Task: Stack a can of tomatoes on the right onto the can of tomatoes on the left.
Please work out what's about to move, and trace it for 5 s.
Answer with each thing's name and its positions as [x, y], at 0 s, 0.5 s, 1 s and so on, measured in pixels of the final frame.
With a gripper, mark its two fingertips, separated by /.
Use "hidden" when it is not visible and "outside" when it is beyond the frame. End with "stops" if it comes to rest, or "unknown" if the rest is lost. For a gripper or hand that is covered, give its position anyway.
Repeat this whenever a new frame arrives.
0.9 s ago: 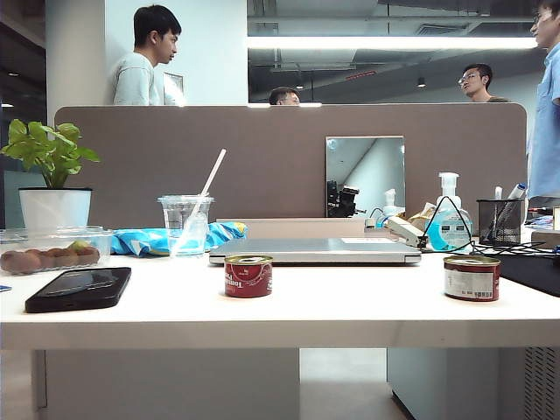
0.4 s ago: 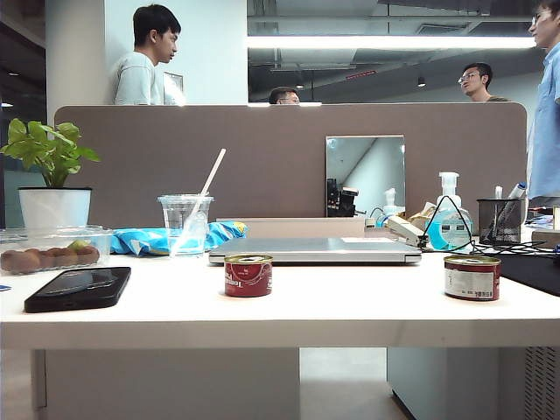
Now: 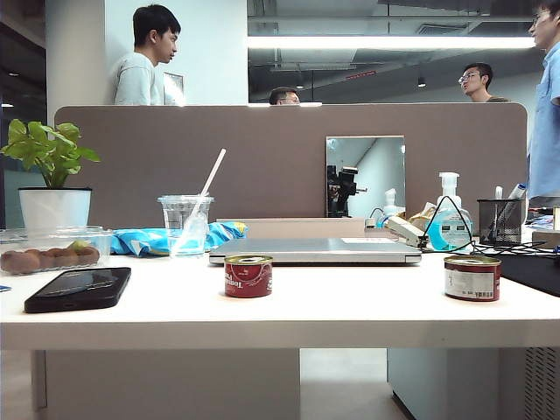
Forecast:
red tomato can with white label: [472, 278] [472, 278] [472, 278] [472, 278] [371, 198] [256, 215] [245, 238] [239, 221] [240, 240] stops
robot's left gripper: outside [194, 147]/[194, 147] [156, 158]/[156, 158] [149, 158]/[149, 158] [145, 167]/[145, 167] [138, 163]/[138, 163] [139, 160]/[139, 160] [139, 160]/[139, 160] [139, 160]/[139, 160] [139, 160]/[139, 160] [146, 132]/[146, 132]
robot's right gripper: outside [538, 90]/outside [456, 239]/[505, 240] [445, 277]/[493, 276] [379, 219]/[407, 218] [236, 216]/[263, 213] [225, 242]/[252, 237] [220, 227]/[247, 223] [221, 242]/[248, 237] [208, 249]/[259, 240] [247, 171]/[270, 169]

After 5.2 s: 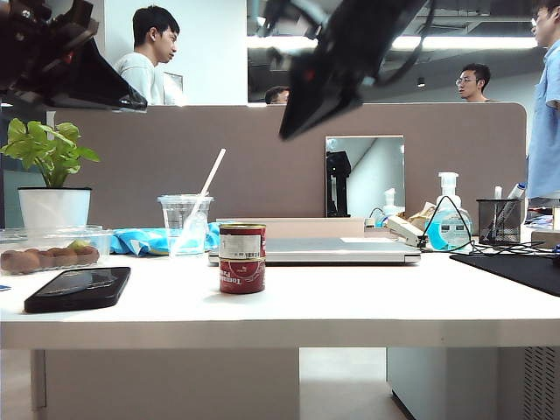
robot's left gripper: [149, 106]/[149, 106] [148, 103]/[148, 103] [148, 103]/[148, 103] [146, 107]/[146, 107] [145, 108]/[145, 108] [145, 108]/[145, 108] [145, 108]/[145, 108] [14, 58]/[14, 58] outside outside unknown
robot's right gripper: [283, 135]/[285, 135] outside outside [504, 3]/[504, 4] outside outside outside stops

